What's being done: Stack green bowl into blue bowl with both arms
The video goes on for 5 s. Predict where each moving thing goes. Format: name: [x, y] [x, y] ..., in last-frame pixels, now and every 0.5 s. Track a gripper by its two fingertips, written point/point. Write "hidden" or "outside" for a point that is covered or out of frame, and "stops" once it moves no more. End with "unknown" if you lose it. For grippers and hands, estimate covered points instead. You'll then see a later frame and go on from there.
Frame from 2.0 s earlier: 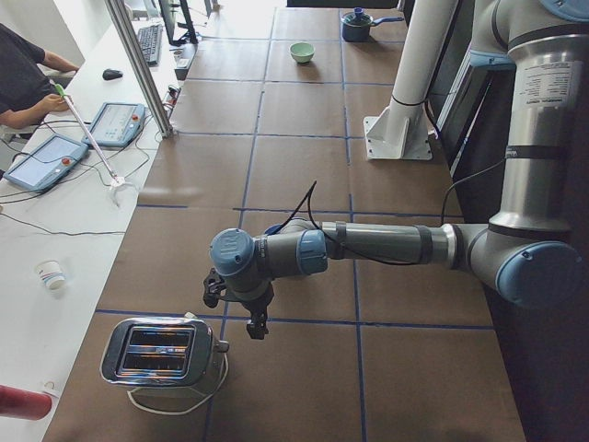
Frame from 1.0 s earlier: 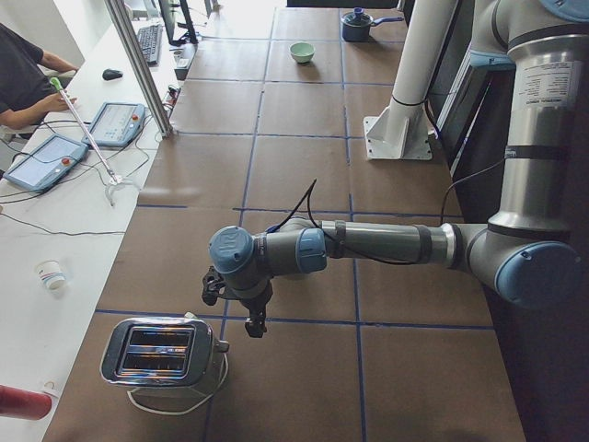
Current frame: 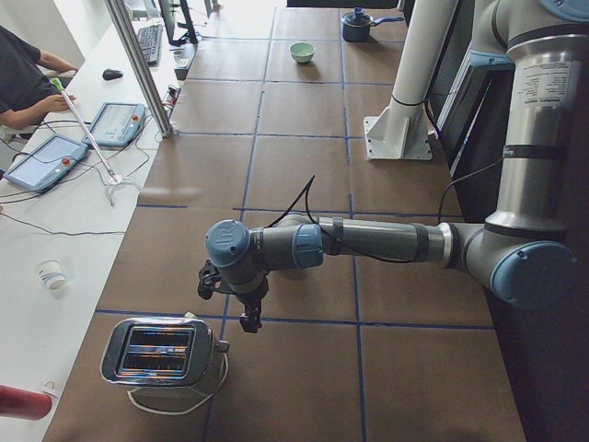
blue bowl: hidden hidden [281, 244] [281, 244] [281, 244] [281, 244] [281, 244] hidden [263, 168] [276, 132] [285, 129]
robot's left gripper: [259, 325]/[266, 292] [238, 287]/[251, 259] [247, 266]/[258, 239] [263, 267]/[267, 240] [272, 270]/[274, 245] [281, 274]/[283, 250] [284, 265]/[285, 255] [286, 243]/[286, 242] [271, 181]/[271, 180] [286, 144]/[285, 143] [292, 141]/[291, 140]

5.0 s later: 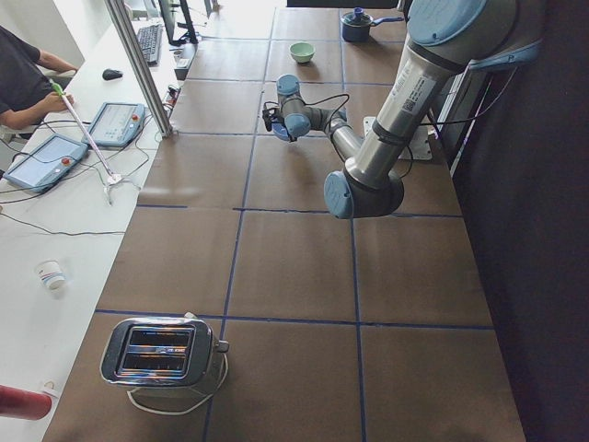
green bowl: [302, 52] [302, 52] [302, 52] [302, 52] [302, 52] [301, 53] [292, 54] [283, 56] [278, 63] [280, 83] [282, 103]
robot's left gripper: [292, 141]/[291, 140] [293, 140]/[292, 136] [288, 144]/[284, 127] [284, 146]/[284, 128] [281, 154]/[283, 137] [280, 159]/[282, 141] [278, 160]/[280, 142] [277, 164]/[280, 146] [265, 186]/[273, 168] [254, 207]/[264, 189] [253, 232]/[262, 212]
robot's right gripper: outside outside [289, 2]/outside [291, 17]/[292, 12] [295, 35]/[296, 30] [300, 52]/[301, 47] [301, 51]/[301, 51] [292, 47]/[292, 47] [277, 64]/[277, 64] [276, 87]/[277, 87] [283, 105]/[283, 105]

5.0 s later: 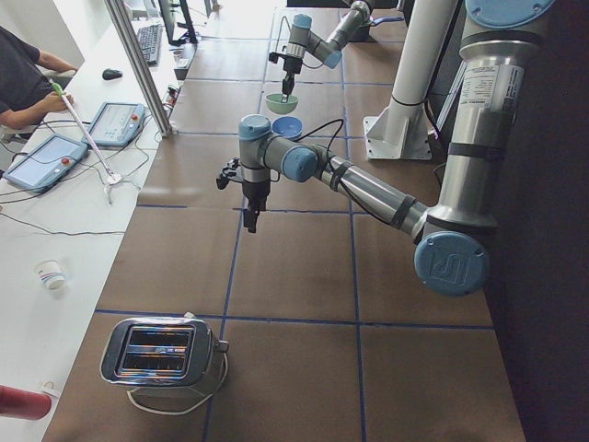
green bowl: [282, 103] [284, 111] [286, 118] [287, 124] stops
robot's left gripper: [253, 232]/[262, 212] [242, 250]/[253, 229] [240, 254]/[251, 233] [234, 270]/[246, 245] [231, 309]/[244, 278] [245, 329]/[255, 295] [252, 337]/[257, 302] stops
robot's right gripper: [283, 105]/[283, 105] [286, 113]/[287, 112] [279, 103]/[283, 103] [271, 86]/[276, 82] [267, 58]/[268, 51] [276, 36]/[275, 29] [278, 26]/[279, 18] [280, 14]/[281, 7] [285, 6]/[286, 0] [294, 0]/outside [296, 1]/outside

